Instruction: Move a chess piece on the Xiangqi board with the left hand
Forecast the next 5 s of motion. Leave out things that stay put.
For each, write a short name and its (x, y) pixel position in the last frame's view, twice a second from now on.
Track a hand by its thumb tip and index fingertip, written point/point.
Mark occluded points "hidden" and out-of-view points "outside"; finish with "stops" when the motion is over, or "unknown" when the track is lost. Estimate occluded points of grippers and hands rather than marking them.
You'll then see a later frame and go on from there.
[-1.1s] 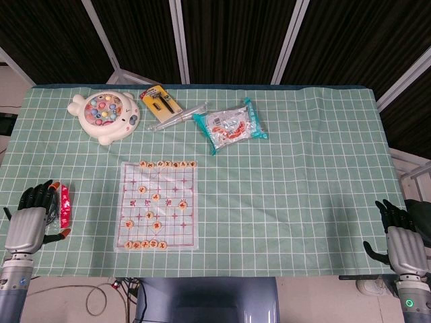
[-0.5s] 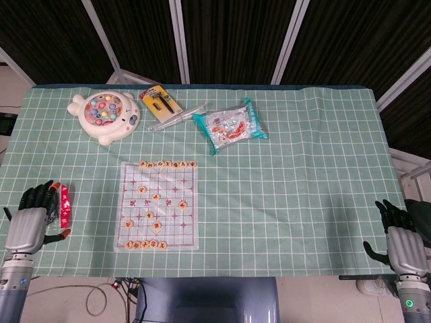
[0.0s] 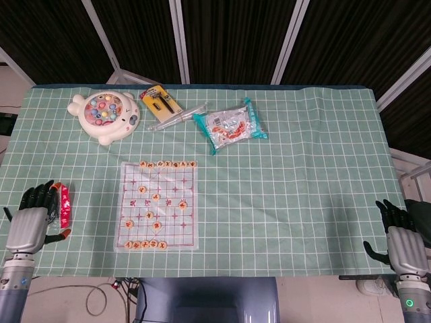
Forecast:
round wooden Xiangqi piece: (182, 205) (182, 205) (182, 205) (182, 205) (182, 205) (182, 205) (182, 205) (182, 205) (182, 205) (180, 204) (168, 202)
left robot hand: (70, 230)/(60, 184) (72, 223)/(62, 176) (97, 211)/(96, 185) (133, 203)/(135, 182) (162, 205)/(167, 186) (173, 209)/(177, 191) (179, 211)/(183, 196) (181, 212)/(186, 198) (181, 210)/(185, 200) (179, 208)/(183, 199) (167, 207)/(170, 197)

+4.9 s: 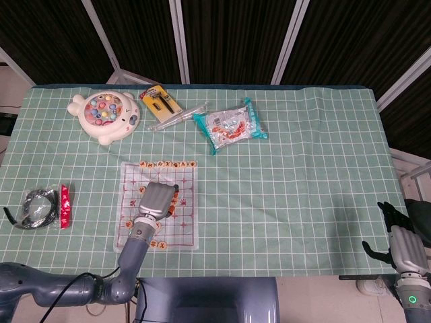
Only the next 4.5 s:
round wooden Xiangqi piece: (173, 201) (148, 206) (144, 204) (148, 205) stops
left robot hand: (172, 206)/(175, 196) (147, 211)/(150, 201) (143, 209)/(146, 198) (147, 210)/(149, 200) (148, 211)/(151, 201) (147, 211)/(150, 201) (146, 211)/(149, 201) (146, 211)/(148, 200) (143, 210)/(146, 190) (137, 207)/(141, 178)

